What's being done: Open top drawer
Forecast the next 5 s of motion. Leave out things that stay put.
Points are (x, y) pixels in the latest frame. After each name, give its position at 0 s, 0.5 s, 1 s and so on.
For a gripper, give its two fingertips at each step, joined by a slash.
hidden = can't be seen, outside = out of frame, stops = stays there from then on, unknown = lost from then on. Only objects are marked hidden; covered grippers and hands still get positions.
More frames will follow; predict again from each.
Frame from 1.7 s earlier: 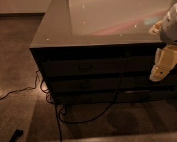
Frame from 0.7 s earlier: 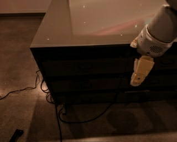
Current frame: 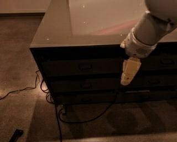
robot gripper: (124, 84)/(121, 46) (109, 81)/(103, 49) (103, 82)/(97, 52) (103, 83)/(98, 55) (103, 80)/(100, 54) (104, 75)/(102, 52) (104, 74)/(104, 51) (102, 75)/(101, 53) (95, 78)/(94, 57) (94, 79)/(94, 58) (93, 76)/(94, 61)

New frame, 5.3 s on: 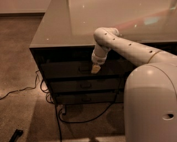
dark gray drawer: (85, 67) (85, 68) (85, 70) (85, 72) (85, 72) (85, 72) (85, 72) (85, 72) (85, 73) (85, 74) (85, 78)
green snack bag: hidden (85, 55) (85, 57) (85, 59) (85, 59) (85, 59) (85, 59) (85, 59) (85, 60) (86, 61) (86, 65)
robot gripper: (93, 72)/(94, 64) (94, 69)/(94, 64) (94, 70)/(94, 65) (94, 74)/(94, 62) (94, 76)/(93, 59) (94, 80)/(93, 57) (97, 87)/(96, 64) (97, 86)/(96, 67) (97, 85)/(97, 70) (97, 85)/(97, 74) (98, 83)/(98, 78)

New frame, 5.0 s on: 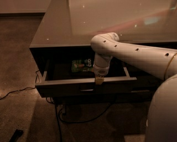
dark gray drawer: (85, 78) (86, 80) (86, 80) (86, 80) (86, 81) (86, 82) (86, 84) stops
green snack bag: (86, 65) (86, 66) (86, 67) (86, 67) (86, 68) (86, 70) (86, 73) stops
robot gripper: (98, 83)/(98, 78) (99, 87)/(98, 76) (98, 89)/(98, 73) (98, 97)/(97, 72) (99, 102)/(98, 78) (101, 104)/(99, 83) (102, 103)/(100, 89) (102, 103)/(100, 89) (102, 106)/(101, 86) (102, 110)/(101, 84) (103, 110)/(102, 83)

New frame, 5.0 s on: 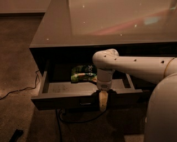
robot gripper: (103, 110)/(102, 83) (105, 107)/(104, 79) (108, 104)/(106, 75) (109, 100)/(108, 74) (110, 93)/(109, 77) (109, 88)/(109, 81) (109, 86)/(109, 83) (107, 87)/(107, 84) (106, 88)/(105, 86) (108, 90)/(107, 87) (110, 91)/(109, 89)

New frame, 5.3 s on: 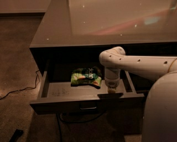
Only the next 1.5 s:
dark gray drawer: (87, 88) (87, 88) (87, 88) (87, 93)
green snack bag: (87, 77) (87, 77) (87, 77) (87, 83)
robot gripper: (111, 92)/(111, 90) (111, 92)/(111, 90) (111, 92)/(110, 89) (110, 102)/(110, 83)

